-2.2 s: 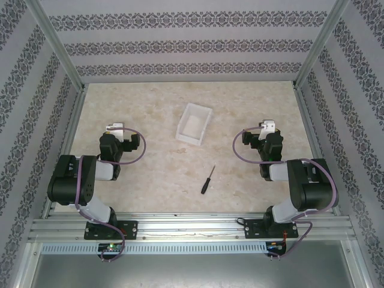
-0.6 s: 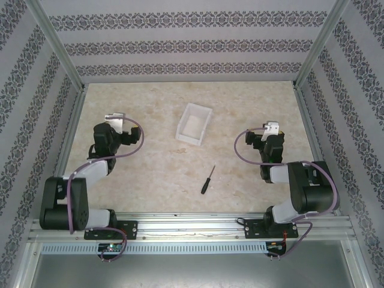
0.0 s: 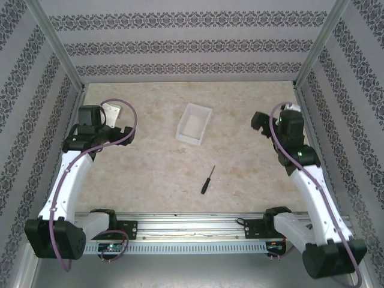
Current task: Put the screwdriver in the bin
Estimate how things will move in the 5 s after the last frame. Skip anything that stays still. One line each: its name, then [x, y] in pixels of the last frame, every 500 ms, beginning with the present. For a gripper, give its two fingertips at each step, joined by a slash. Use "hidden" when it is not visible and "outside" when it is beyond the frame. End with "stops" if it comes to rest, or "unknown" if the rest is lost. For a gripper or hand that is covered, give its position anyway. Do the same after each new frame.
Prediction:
left gripper: [102, 127]/[130, 132] [99, 131]/[127, 140] [99, 135]/[127, 143] [98, 138]/[127, 146] [98, 140]/[127, 149] [97, 141]/[127, 150] [97, 143]/[127, 151] [97, 143]/[127, 152] [97, 142]/[127, 152] [98, 144]/[128, 156] [98, 146]/[126, 160]
right gripper: [257, 118]/[288, 128] [211, 170]/[236, 171] [206, 175]/[229, 177] [202, 179]/[221, 183] [200, 183]/[215, 186] [202, 184]/[212, 186] [204, 185]/[209, 187] [206, 177]/[211, 178] [209, 166]/[214, 167] [200, 141]/[205, 142] [194, 133]/[199, 134]

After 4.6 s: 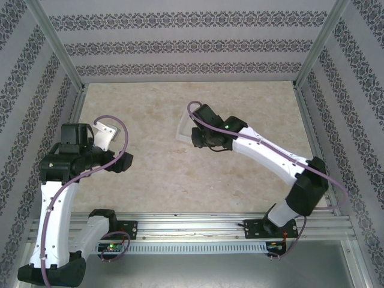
left gripper: [98, 145]/[128, 157] [98, 146]/[126, 160] [98, 148]/[124, 163] [98, 148]/[124, 165] [98, 149]/[124, 166] [99, 149]/[124, 167] [100, 142]/[126, 157] [102, 130]/[130, 139] [104, 129]/[134, 133] [104, 129]/[134, 132] [105, 132]/[134, 133]
right gripper: [197, 136]/[202, 137] [194, 132]/[198, 133] [190, 129]/[195, 129] [188, 127]/[195, 128] [186, 126]/[197, 127] [185, 126]/[199, 127] [192, 121]/[212, 122] [206, 122]/[235, 122] [227, 134]/[259, 134] [238, 134]/[271, 134] [244, 133]/[276, 134]

